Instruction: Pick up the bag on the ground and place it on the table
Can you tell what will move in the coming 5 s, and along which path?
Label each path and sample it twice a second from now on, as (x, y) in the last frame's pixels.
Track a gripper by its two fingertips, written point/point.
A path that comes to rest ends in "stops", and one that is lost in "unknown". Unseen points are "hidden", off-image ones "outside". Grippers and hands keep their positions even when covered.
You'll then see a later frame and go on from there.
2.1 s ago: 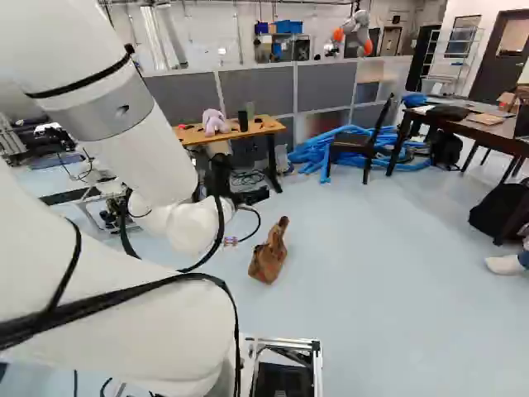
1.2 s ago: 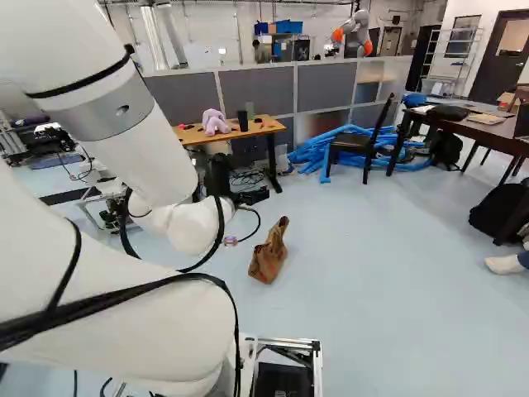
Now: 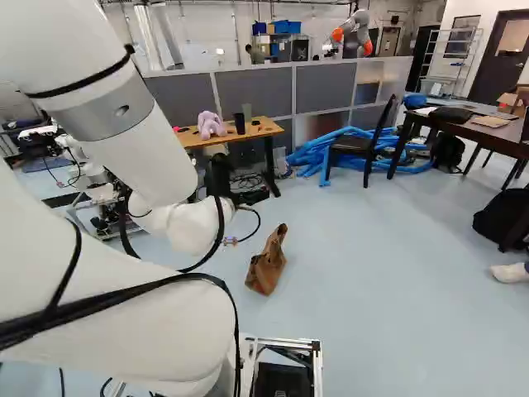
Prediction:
brown paper bag: (267, 264) (267, 273) (268, 282) stops
black robot gripper: (266, 189)/(269, 194) (266, 189)/(269, 194) (266, 189)/(269, 194) (269, 188)/(272, 194) (273, 189)/(276, 195) (278, 192)/(278, 198) (281, 196)/(279, 202) (284, 201)/(283, 206) (286, 211)/(283, 217) (286, 220)/(283, 227) (286, 227)/(283, 233)

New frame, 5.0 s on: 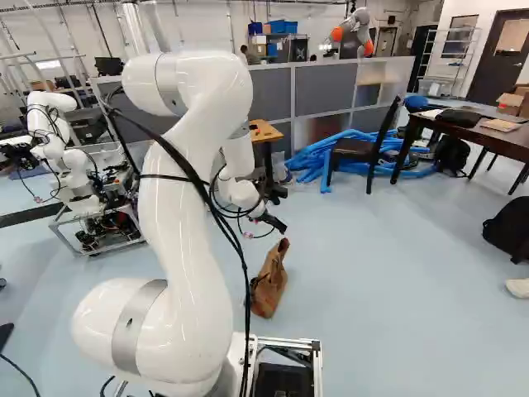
black robot gripper: (286, 227)/(283, 233) (286, 232)/(283, 239) (286, 236)/(283, 243) (287, 241)/(283, 248) (286, 246)/(282, 252) (286, 251)/(282, 257) (286, 256)/(282, 261) (287, 260)/(283, 266) (287, 265)/(282, 271) (286, 269)/(279, 274) (282, 269)/(277, 273)

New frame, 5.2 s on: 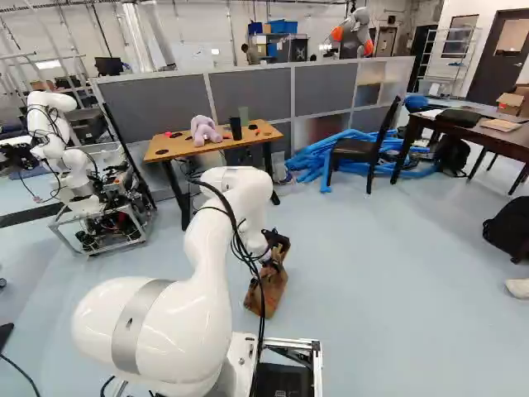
brown paper bag: (268, 283) (269, 284) (270, 283) (270, 279) (270, 275) (270, 271) (269, 269) (265, 268) (262, 265) (260, 260) (258, 254)
black robot gripper: (280, 269)/(276, 272) (276, 267)/(274, 270) (276, 265)/(274, 267) (276, 261)/(273, 263) (275, 256)/(273, 259) (275, 253)/(272, 255) (274, 249)/(271, 252) (271, 246)/(269, 249) (269, 242)/(266, 244) (267, 236)/(264, 238) (265, 230)/(262, 232)

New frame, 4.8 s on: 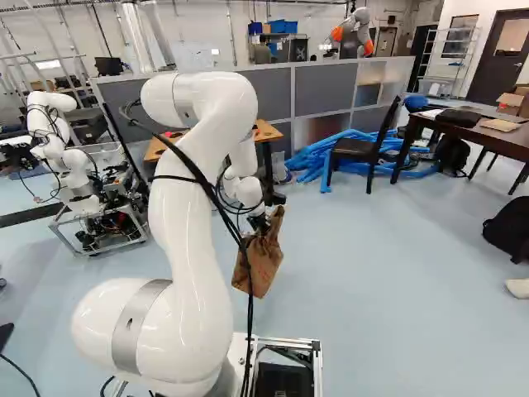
brown paper bag: (259, 257) (256, 250) (255, 242) (253, 234) (251, 227) (250, 220) (250, 213) (250, 205) (250, 195) (250, 189) (249, 184)
black robot gripper: (265, 233)/(263, 235) (264, 226)/(262, 228) (263, 219)/(260, 220) (261, 211)/(259, 213) (259, 204)/(257, 205) (258, 197)/(256, 199) (258, 190)/(255, 191) (258, 182)/(255, 183) (257, 172)/(254, 174) (256, 165)/(254, 167) (256, 159)/(253, 160)

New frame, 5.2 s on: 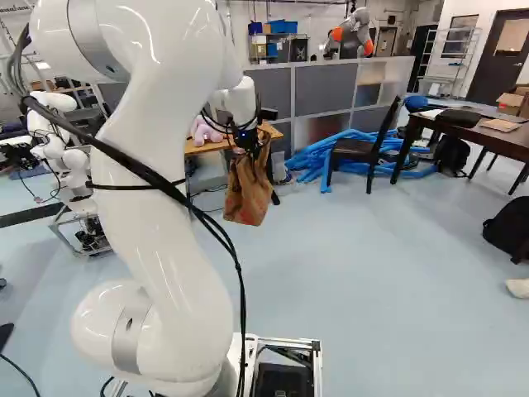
brown paper bag: (249, 183) (249, 179) (249, 174) (250, 168) (252, 161) (252, 151) (252, 142) (252, 133) (252, 122) (251, 113) (251, 109)
black robot gripper: (255, 156)/(253, 158) (255, 149)/(252, 150) (254, 141)/(252, 142) (254, 131)/(251, 131) (254, 121)/(251, 122) (254, 110)/(251, 111) (252, 101)/(250, 101) (251, 90)/(249, 91) (250, 79)/(247, 80) (249, 68)/(246, 69) (248, 64)/(246, 65)

